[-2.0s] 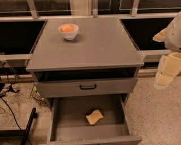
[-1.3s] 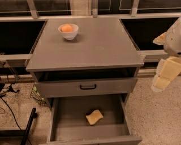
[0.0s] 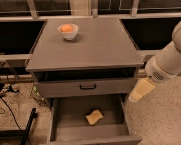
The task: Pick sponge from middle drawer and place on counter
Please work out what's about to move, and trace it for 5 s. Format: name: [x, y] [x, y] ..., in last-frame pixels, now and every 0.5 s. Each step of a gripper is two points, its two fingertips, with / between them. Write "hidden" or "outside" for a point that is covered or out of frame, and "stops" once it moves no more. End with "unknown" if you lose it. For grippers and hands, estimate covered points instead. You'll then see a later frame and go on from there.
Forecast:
robot gripper: [132, 100]/[147, 65] [127, 105]/[141, 71] [120, 111]/[134, 78] [112, 116]/[127, 86] [104, 121]/[119, 93] [103, 121]/[119, 95] [101, 124]/[118, 99] [98, 128]/[119, 106] [97, 129]/[119, 109] [97, 129]/[120, 109] [95, 126]/[119, 108]

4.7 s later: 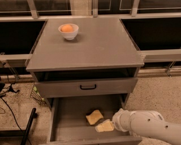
robot gripper: [96, 129]/[120, 109] [94, 124]/[118, 107] [92, 119]/[115, 104] [91, 115]/[113, 103] [92, 116]/[113, 104] [92, 117]/[112, 104] [91, 119]/[111, 105] [89, 122]/[109, 108] [86, 125]/[106, 110] [84, 126]/[104, 111] [83, 126]/[103, 111]

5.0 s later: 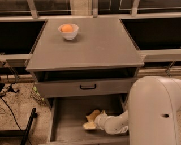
yellow sponge: [94, 117] [94, 117] [94, 117] [94, 116] [94, 116] [93, 112] [93, 105] [94, 101] [93, 102] [95, 102] [97, 103]
robot gripper: [83, 126]/[103, 111] [83, 126]/[103, 111] [84, 125]/[102, 112] [86, 123]/[101, 112] [87, 121]/[99, 112] [87, 118]/[98, 109] [87, 110]/[98, 102] [88, 106]/[99, 98] [88, 106]/[98, 98] [90, 108]/[100, 98] [92, 109]/[101, 98]

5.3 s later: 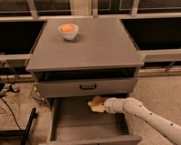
yellow sponge: [97, 103] [98, 103] [99, 103] [102, 103] [105, 103] [104, 91] [103, 83] [103, 80] [105, 77] [105, 73] [103, 63]
robot gripper: [92, 109]/[101, 98] [93, 109]/[102, 98] [94, 110]/[103, 98] [97, 110]/[105, 98] [100, 110]/[108, 98] [100, 97]/[107, 86] [99, 90]/[106, 78] [100, 87]/[106, 75] [102, 84]/[108, 72] [103, 79]/[108, 68] [102, 69]/[106, 59]

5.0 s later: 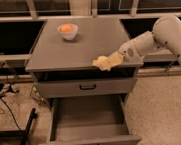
yellow sponge: [103, 63] [103, 62] [103, 60] [102, 57] [103, 57] [104, 56] [104, 55] [103, 55] [102, 55] stops
robot gripper: [102, 69]/[106, 59] [102, 68]/[106, 57] [101, 66]/[105, 55] [101, 64]/[105, 52] [101, 64]/[106, 51] [102, 64]/[107, 51] [102, 63]/[107, 49] [101, 63]/[106, 49] [99, 63]/[105, 49] stops

